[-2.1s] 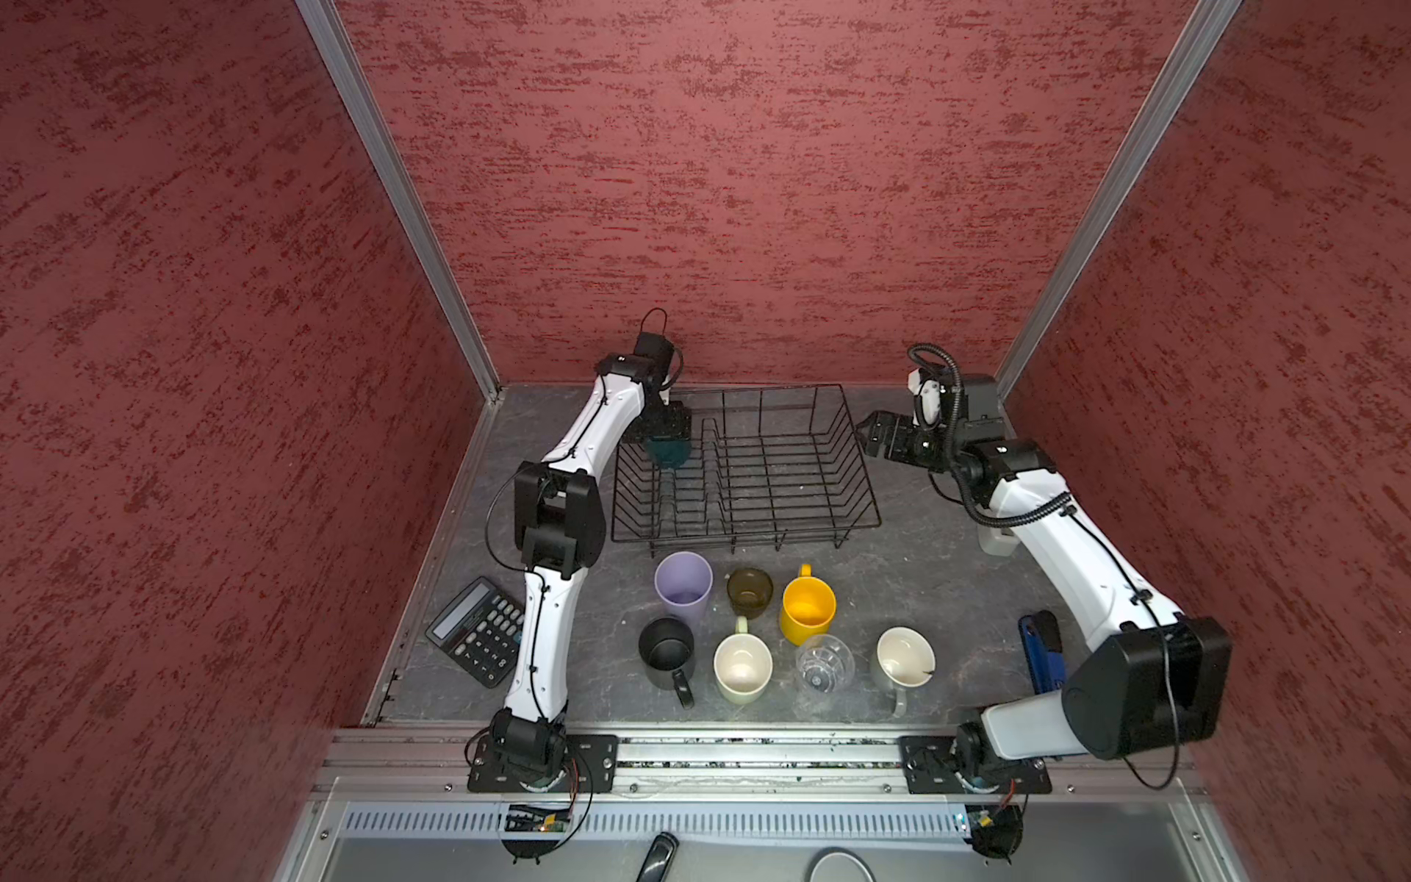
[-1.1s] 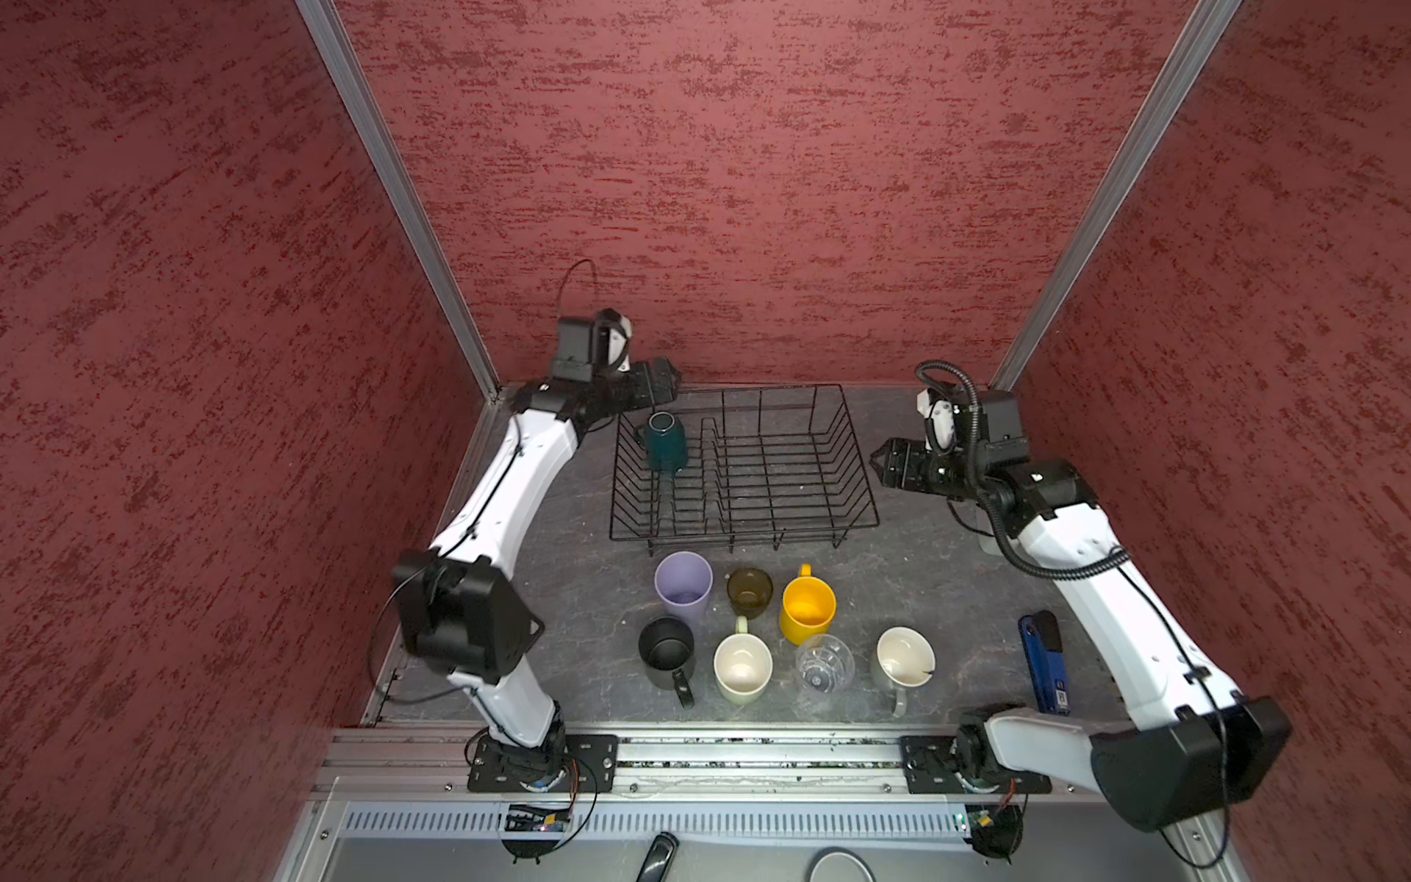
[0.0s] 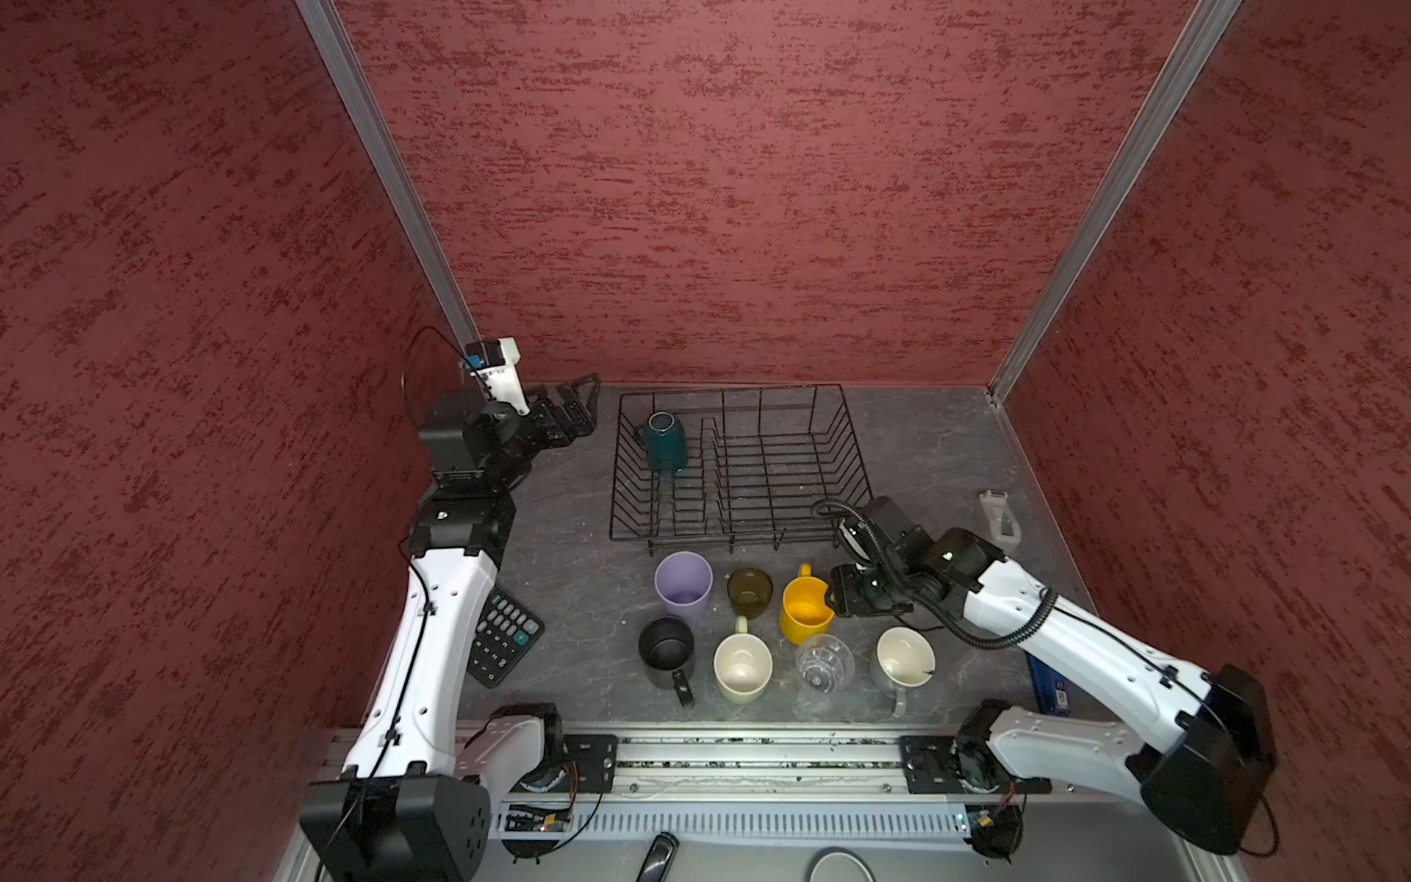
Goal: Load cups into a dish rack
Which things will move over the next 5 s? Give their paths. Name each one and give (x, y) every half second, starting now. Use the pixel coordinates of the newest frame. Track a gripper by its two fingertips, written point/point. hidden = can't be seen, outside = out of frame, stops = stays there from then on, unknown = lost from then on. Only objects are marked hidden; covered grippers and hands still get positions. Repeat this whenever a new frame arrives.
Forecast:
yellow mug: (807, 604) (805, 604) (805, 603) (809, 589) (798, 542) (776, 480) (765, 444) (761, 427) stops
robot's left gripper: (548, 387)/(598, 378) (540, 394)/(590, 383) (539, 398)/(589, 386) (538, 397)/(588, 384) (541, 399)/(589, 387) (616, 401)/(666, 422) (681, 412)/(714, 463) (704, 396)/(729, 454) (730, 405)/(746, 467) (738, 398)/(753, 461) (738, 392)/(756, 453)
robot's right gripper: (826, 602)/(855, 601) (813, 604)/(834, 604) (826, 603)/(830, 603) (837, 591)/(841, 590) (834, 554)/(838, 553) (801, 490)/(804, 490) (793, 429)/(795, 430) (782, 435)/(783, 435) stops

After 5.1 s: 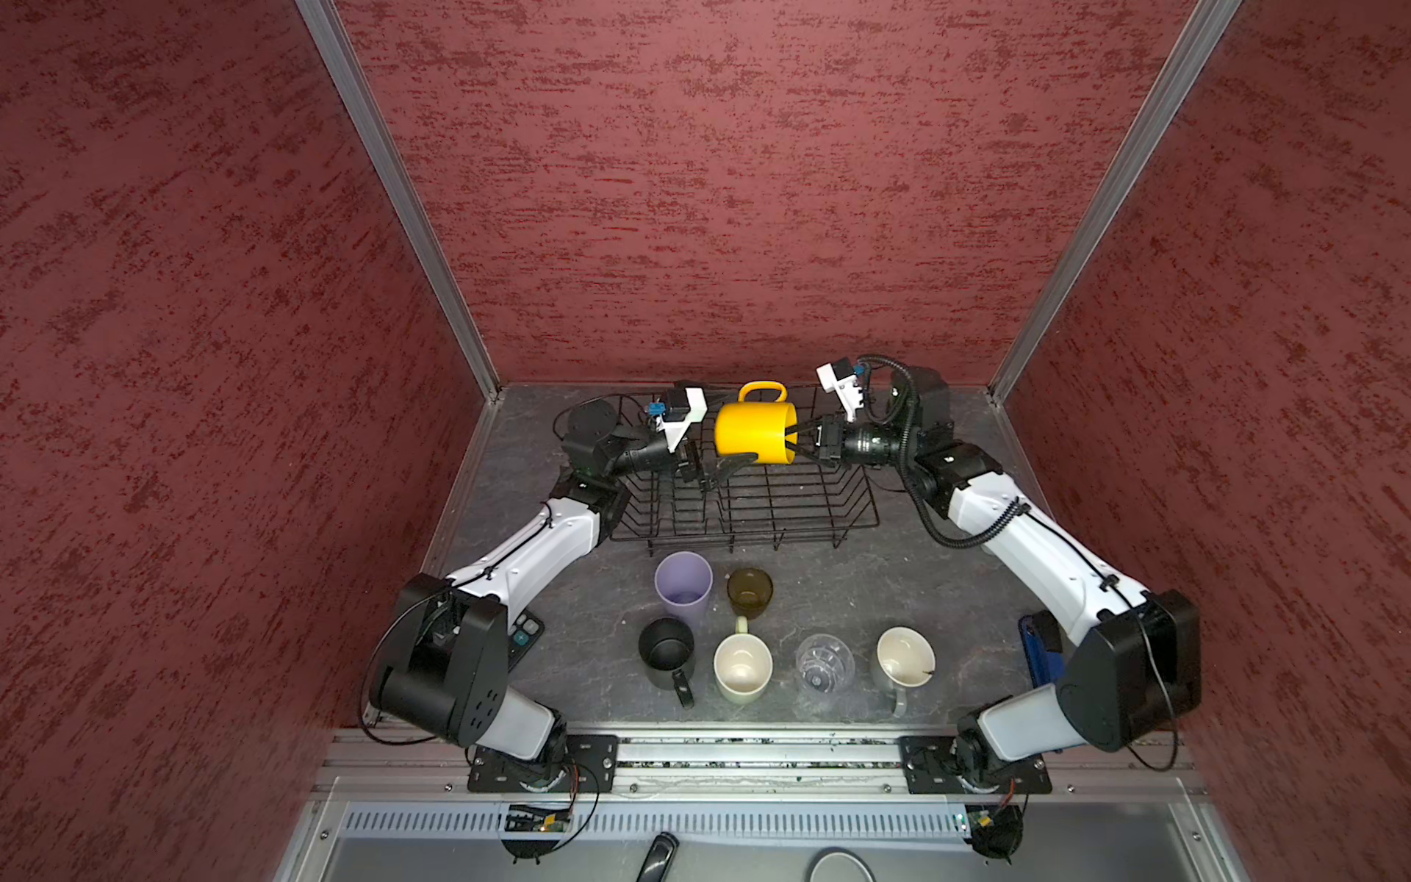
yellow mug: (756, 428) (754, 439) (748, 439) (741, 437) (745, 437) (747, 433) (740, 428) (728, 428) (750, 414) (754, 422) (750, 430)
robot's right gripper: (774, 437)/(775, 438) (774, 447)/(775, 448) (765, 448)/(766, 449) (760, 447)/(760, 447) (756, 448)/(757, 449) (770, 437)/(771, 437) (755, 436)/(756, 437) (745, 436)/(746, 437) (769, 423)/(770, 424) (773, 437)/(774, 439) (767, 443)/(768, 445)

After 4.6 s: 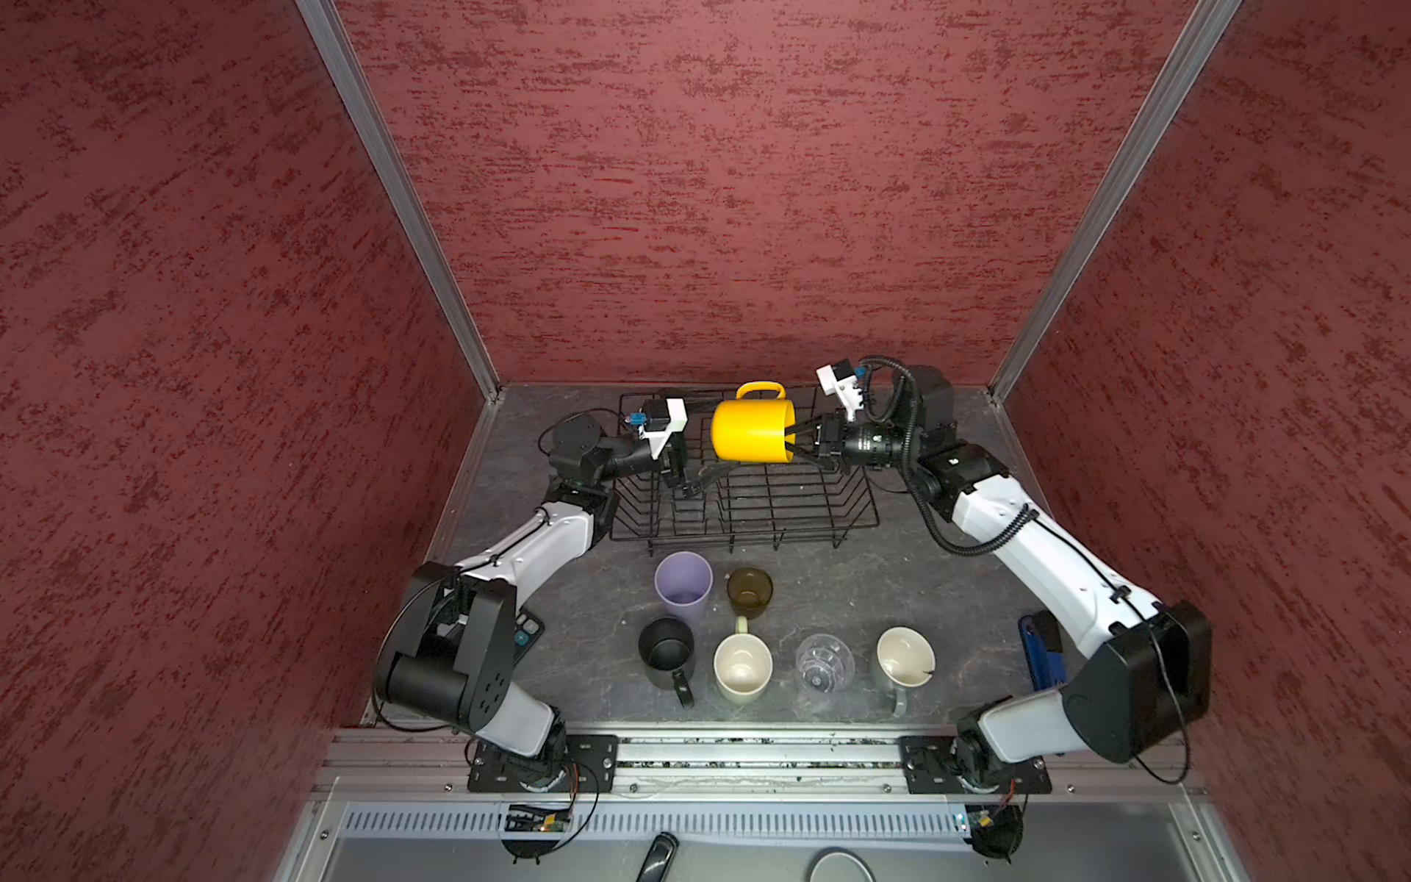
robot's left gripper: (722, 400)/(738, 461) (736, 399)/(749, 464) (746, 402)/(755, 468) (751, 405)/(759, 470) (752, 404)/(759, 470) (746, 405)/(754, 471) (747, 405)/(755, 471) (755, 402)/(762, 468) (758, 408)/(762, 466) (757, 404)/(762, 467) (745, 393)/(753, 462)

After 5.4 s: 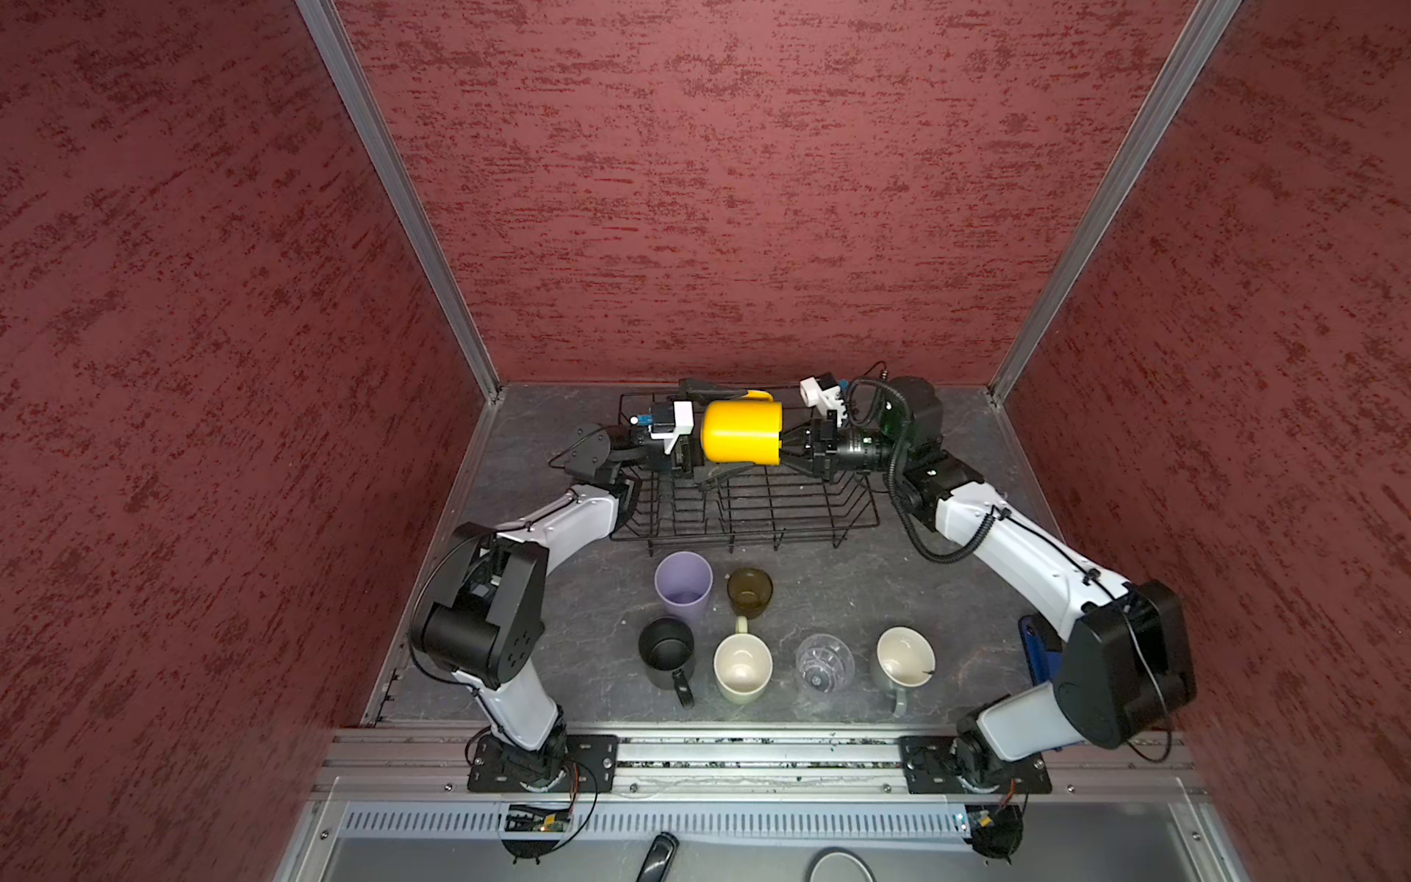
yellow mug: (741, 430) (742, 433) (743, 436) (743, 437) (743, 431) (739, 435) (727, 424) (722, 392) (716, 390) (708, 402) (692, 423)
robot's left gripper: (746, 394)/(754, 462) (754, 398)/(760, 466) (758, 407)/(760, 467) (757, 407)/(761, 466) (754, 399)/(761, 458) (751, 408)/(759, 464) (733, 402)/(747, 451) (714, 379)/(742, 416) (700, 375)/(736, 393) (698, 393)/(737, 404) (673, 421)/(714, 434)
robot's right gripper: (758, 445)/(758, 447) (758, 448)/(758, 451) (757, 453)/(758, 455) (757, 452)/(757, 454) (757, 444)/(757, 452) (757, 446)/(759, 460) (792, 414)/(816, 425) (833, 392)/(886, 396) (833, 411)/(886, 413) (834, 427)/(887, 428) (833, 434)/(885, 435)

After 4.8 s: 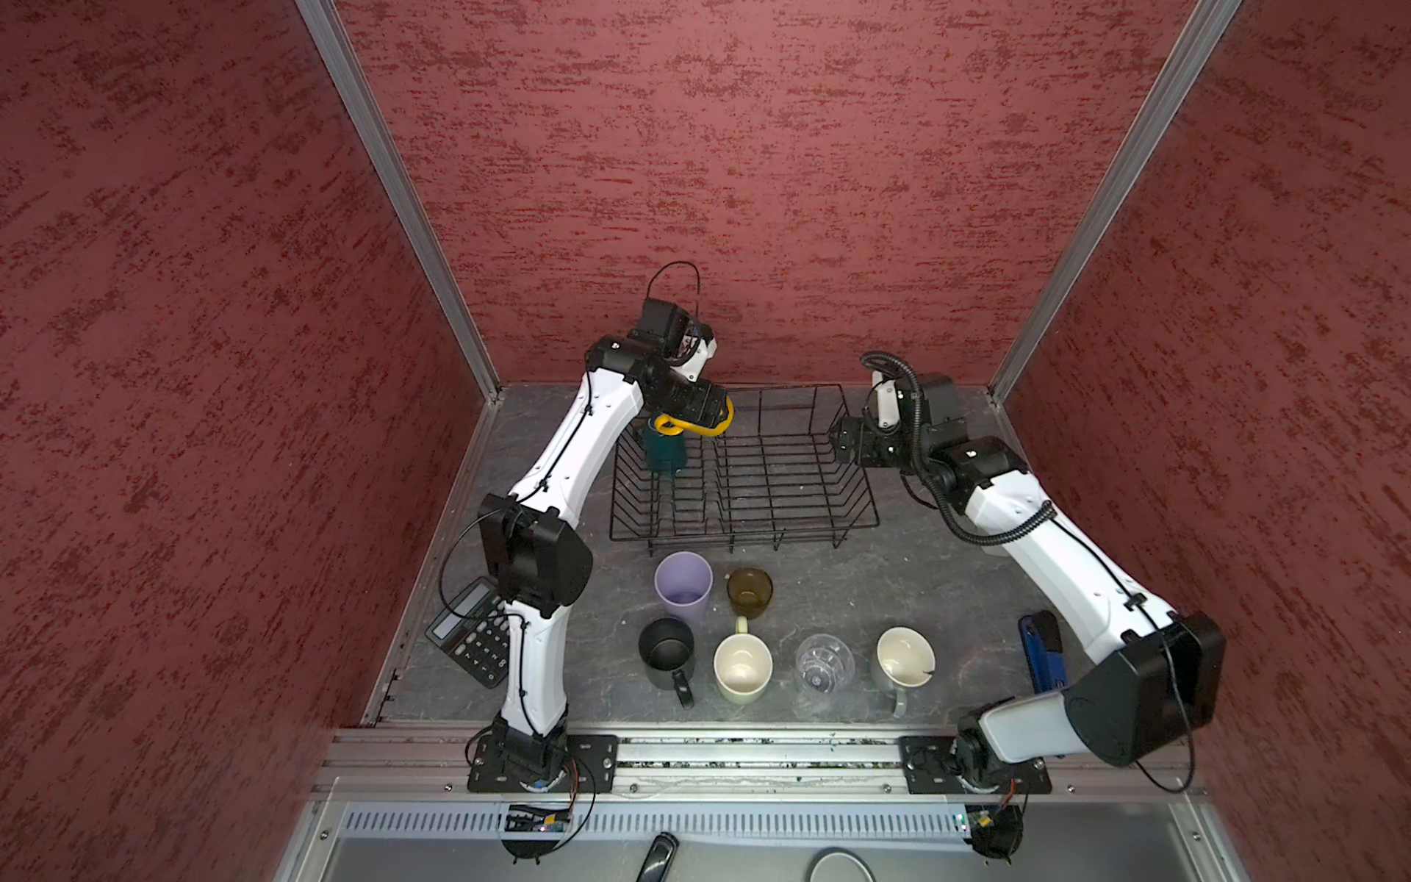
yellow mug: (699, 412) (679, 443) (664, 468) (660, 476) (656, 484) stops
robot's left gripper: (683, 404)/(724, 415) (656, 442)/(698, 458) (650, 455)/(692, 471) (647, 465)/(688, 479) (642, 473)/(682, 488) (642, 476)/(682, 491) stops
robot's right gripper: (833, 433)/(886, 434) (832, 441)/(884, 443) (834, 447)/(885, 450) (832, 449)/(882, 453) stops

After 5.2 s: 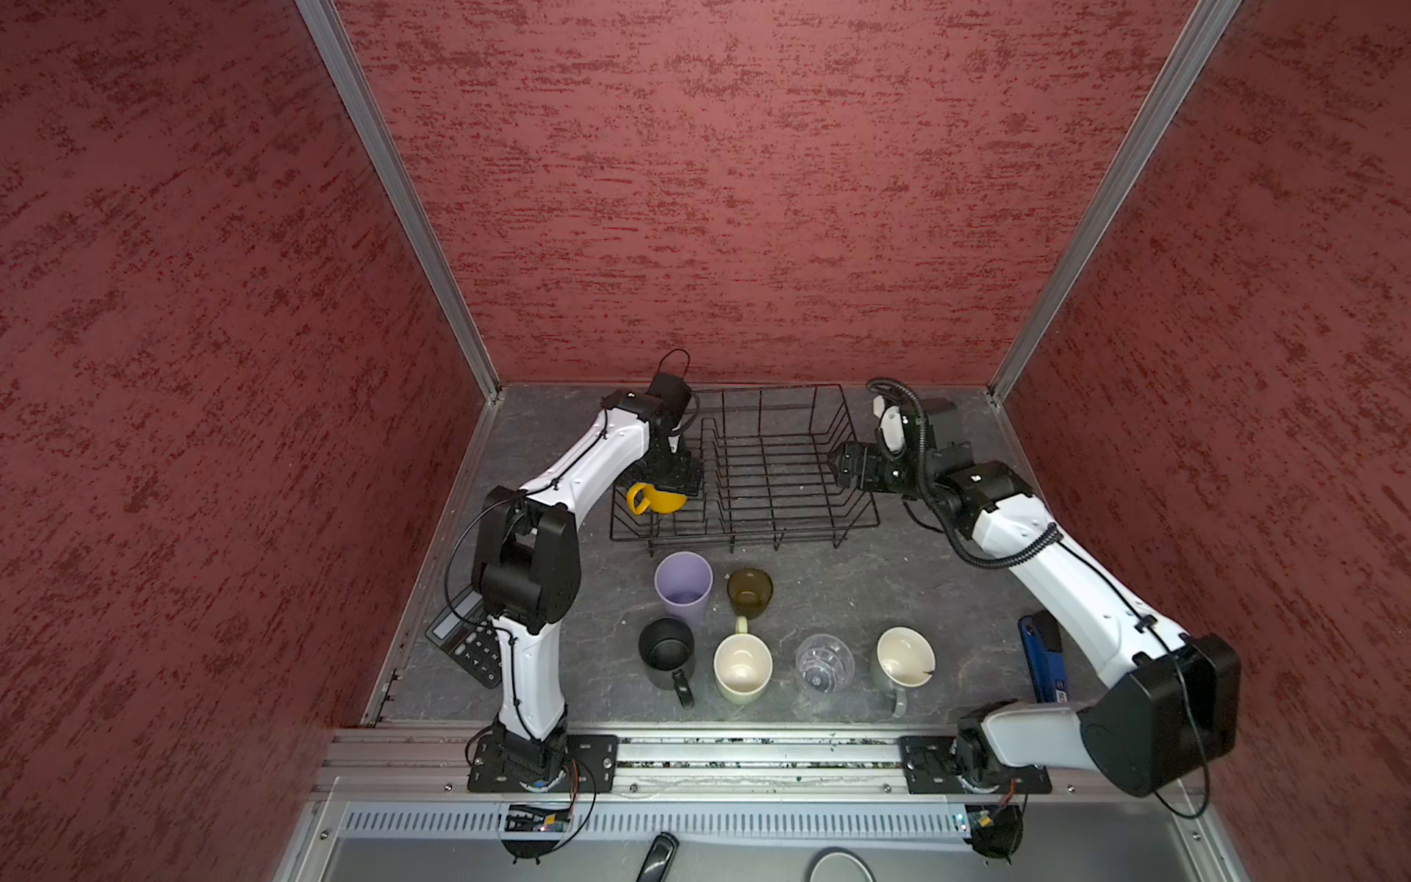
robot's left gripper: (640, 484)/(691, 492) (637, 473)/(689, 480) (637, 468)/(689, 475) (642, 470)/(685, 475) (643, 475)/(687, 479) (643, 474)/(688, 479) (644, 477)/(689, 481) (647, 475)/(691, 484) (651, 474)/(693, 484) (647, 478)/(697, 489) (630, 437)/(685, 441)

